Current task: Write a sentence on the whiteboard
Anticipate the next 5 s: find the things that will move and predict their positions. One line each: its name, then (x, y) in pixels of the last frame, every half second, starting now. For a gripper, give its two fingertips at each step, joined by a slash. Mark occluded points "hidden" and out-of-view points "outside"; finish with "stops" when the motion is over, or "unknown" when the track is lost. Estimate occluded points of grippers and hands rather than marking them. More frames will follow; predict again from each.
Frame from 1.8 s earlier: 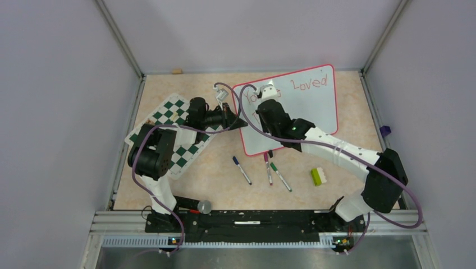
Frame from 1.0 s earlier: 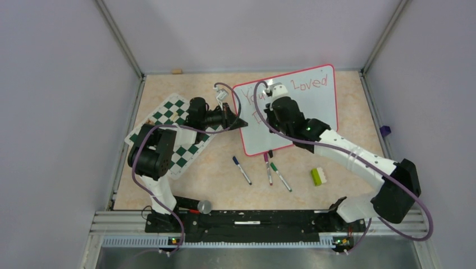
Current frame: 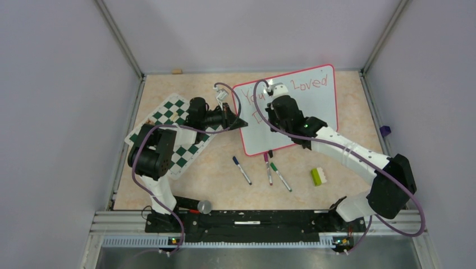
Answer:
robot's right gripper: (270, 120)/(272, 119) (272, 118)/(274, 118) (272, 116)/(273, 116) (269, 119)/(271, 118) (273, 121)/(275, 121) (280, 115)/(281, 115) (277, 115)/(279, 115) (277, 115)/(279, 115) (278, 113)/(280, 112) (275, 110)/(277, 110) (275, 118)/(277, 117)

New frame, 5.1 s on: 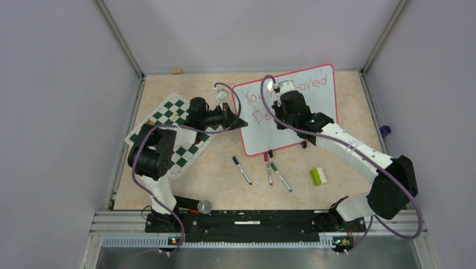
robot's right gripper: (276, 119)/(278, 118) (281, 117)/(282, 116) (283, 106)/(285, 106) (282, 107)/(283, 106) (283, 112)/(285, 112) (287, 123)/(288, 122) (284, 109)/(286, 109) stops

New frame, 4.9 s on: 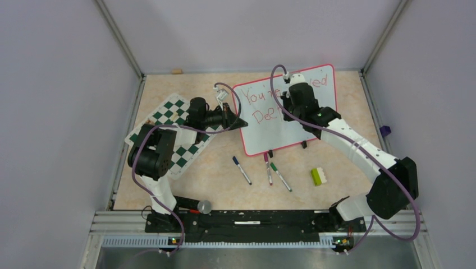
robot's right gripper: (284, 110)/(286, 110) (284, 109)/(286, 109) (284, 109)/(286, 109) (287, 108)/(288, 108) (287, 112)/(289, 111) (285, 114)/(286, 113) (292, 107)/(293, 106) (290, 100)/(291, 100) (291, 103)/(293, 103) (293, 112)/(295, 112) (297, 104)/(299, 104)

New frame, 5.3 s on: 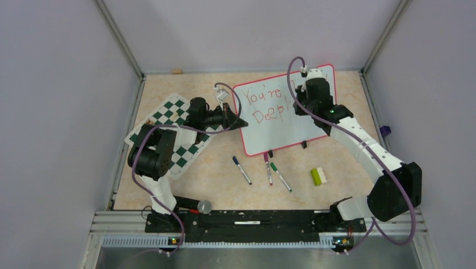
robot's left gripper: (247, 124)/(247, 124) (247, 124)/(247, 124) (247, 124)/(247, 124) (247, 124)/(247, 124) (247, 124)/(247, 124) (247, 124)/(247, 124) (236, 128)/(245, 136) (223, 135)/(226, 136) (199, 144)/(210, 135) (214, 157)/(226, 148) (204, 154)/(217, 145)
robot's right gripper: (295, 104)/(297, 104) (299, 109)/(300, 109) (301, 106)/(303, 106) (301, 102)/(302, 102) (301, 117)/(302, 117) (299, 113)/(301, 113) (307, 108)/(309, 108) (312, 113)/(313, 113) (312, 111)/(313, 111) (312, 115)/(314, 115) (305, 121)/(307, 121)

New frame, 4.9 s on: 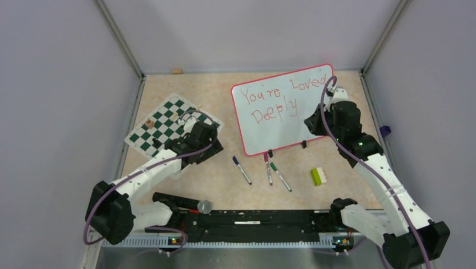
robot's left gripper: (207, 155)/(220, 147) (213, 173)/(221, 170) (205, 218)/(205, 218) (196, 212)/(196, 212) (199, 200)/(199, 200) (191, 199)/(198, 195) (191, 212)/(200, 205) (193, 214)/(199, 209) (193, 212)/(199, 206) (192, 208)/(198, 203) (191, 194)/(197, 188)

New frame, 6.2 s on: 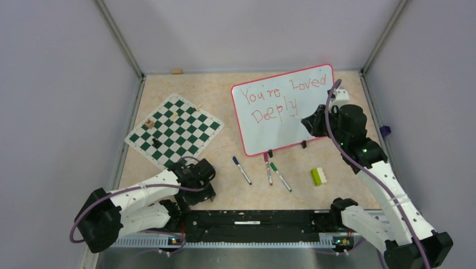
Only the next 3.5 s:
black microphone with silver head: hidden hidden hidden (187, 183) (187, 182) (188, 183) (188, 186) (189, 192)
red marker cap: hidden (213, 191) hidden (212, 189) (218, 190) (225, 191) (236, 188) (239, 183)
white marker with red tip: (304, 122) (304, 122) (304, 122) (304, 122) (304, 122) (304, 123) (304, 125) (300, 133)
robot's left gripper: (191, 211)/(210, 201) (193, 205)/(209, 195) (198, 195)/(215, 189) (207, 190)/(222, 189) (213, 189)/(218, 189) (222, 190)/(226, 190) (237, 185)/(237, 185) (228, 169)/(241, 167)

